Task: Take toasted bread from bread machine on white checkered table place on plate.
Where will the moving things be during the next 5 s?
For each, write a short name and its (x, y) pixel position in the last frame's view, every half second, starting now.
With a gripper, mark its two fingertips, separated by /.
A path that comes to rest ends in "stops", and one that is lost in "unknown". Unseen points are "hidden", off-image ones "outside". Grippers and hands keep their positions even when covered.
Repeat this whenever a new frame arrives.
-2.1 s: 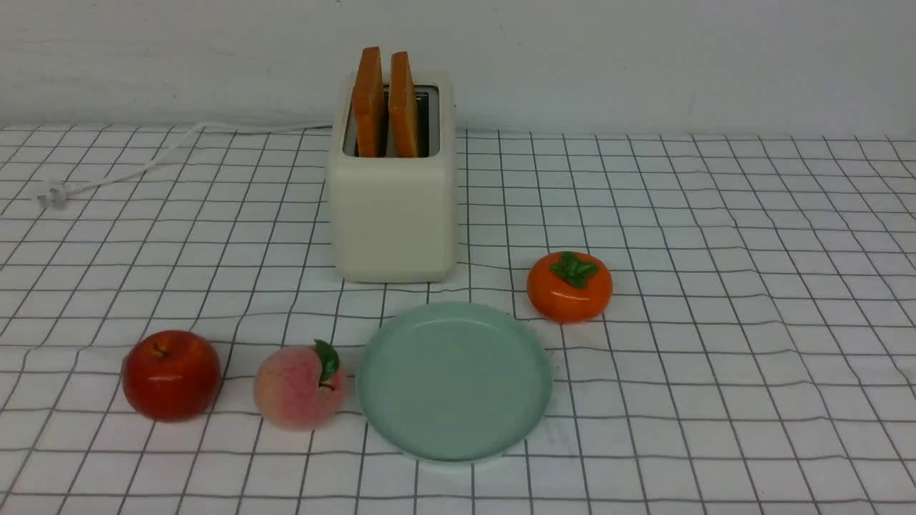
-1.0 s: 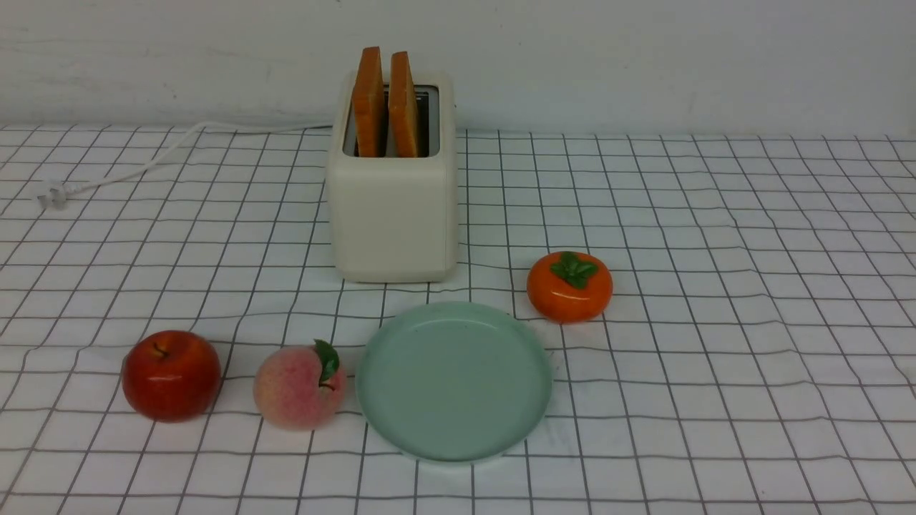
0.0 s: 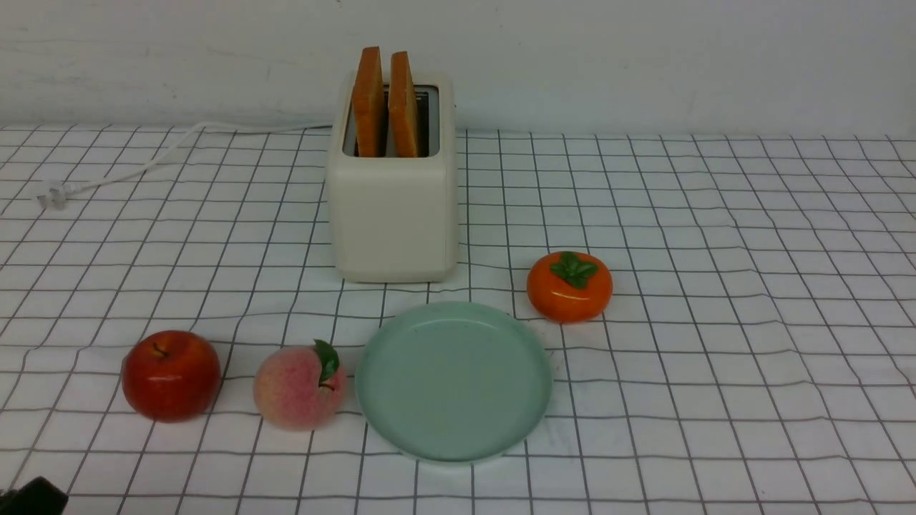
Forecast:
toasted bread slice: (368, 113) (368, 113) (368, 113) (368, 113) (368, 113) (366, 111) (365, 85) (366, 44) (366, 3) (420, 163) (474, 324)
robot's left gripper: (20, 509)/(46, 500) outside (125, 290)/(125, 290) (300, 151)/(300, 151) (338, 73)/(377, 71) (343, 96)/(382, 93) (351, 110)/(369, 108) (356, 98)/(366, 96) outside (420, 105)/(431, 102) (462, 311)/(472, 310)
robot's right gripper: outside outside outside (910, 295)/outside (900, 207)/(910, 203) outside outside (915, 148)/outside (915, 147)/outside outside outside

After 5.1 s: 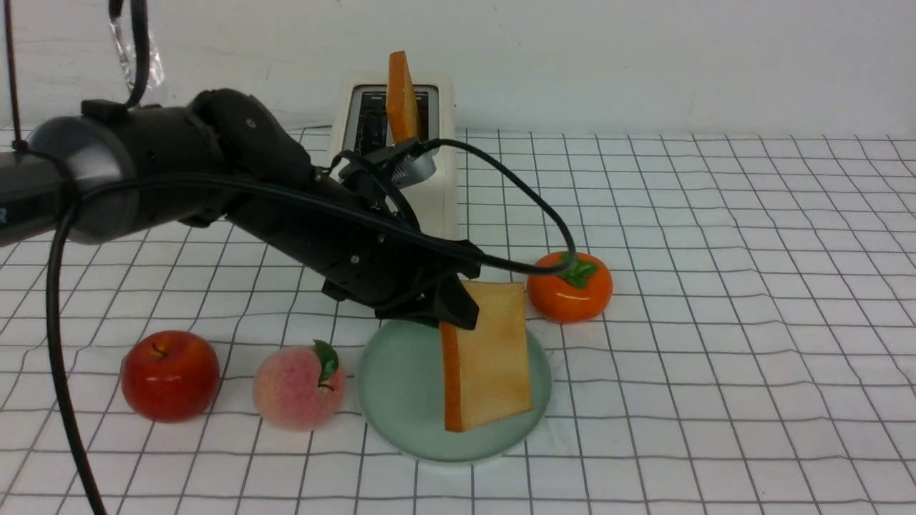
toasted bread slice: (485, 356) (481, 364) (478, 371) (474, 379) stops
toasted bread slice: (404, 116) (404, 116) (404, 116) (404, 116) (404, 116) (404, 116) (404, 114) (417, 89) (492, 61) (525, 323) (451, 336)
pale green plate: (454, 381) (460, 381) (466, 382) stops
robot's left gripper: (462, 320)/(472, 319) (439, 335)/(473, 332) (351, 215)/(409, 222) (146, 194)/(146, 194) (38, 319)/(38, 319) (48, 322)/(48, 322) (47, 321)/(47, 321) (48, 324)/(48, 324) (59, 347)/(59, 347) (62, 353)/(62, 353) (63, 354)/(63, 354)
robot's right gripper: outside outside outside (751, 391)/(753, 390) (447, 179)/(453, 177) (374, 108)/(421, 91) (390, 117)/(412, 108) (392, 88)/(405, 83) outside (533, 283)/(545, 282) (468, 294)/(480, 297)

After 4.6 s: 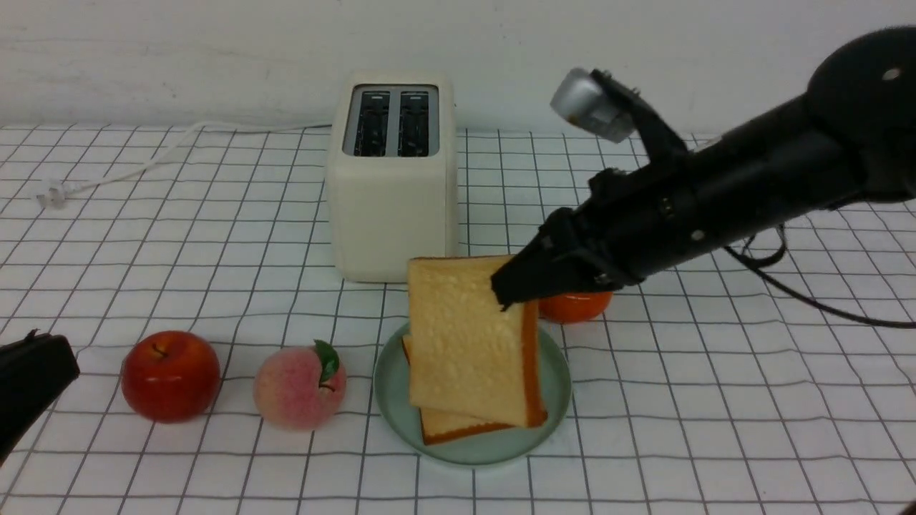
toasted bread slice: (474, 340) (445, 335) (468, 368) stops
robot's left gripper: (62, 353)/(62, 353) (63, 355)/(63, 355) (64, 360)/(65, 360) (38, 433)/(40, 434) outside outside outside outside outside outside (3, 477)/(3, 477)
robot's right gripper: (501, 287)/(512, 287) (470, 294)/(488, 297) (558, 263)/(601, 255) outside outside outside outside stops

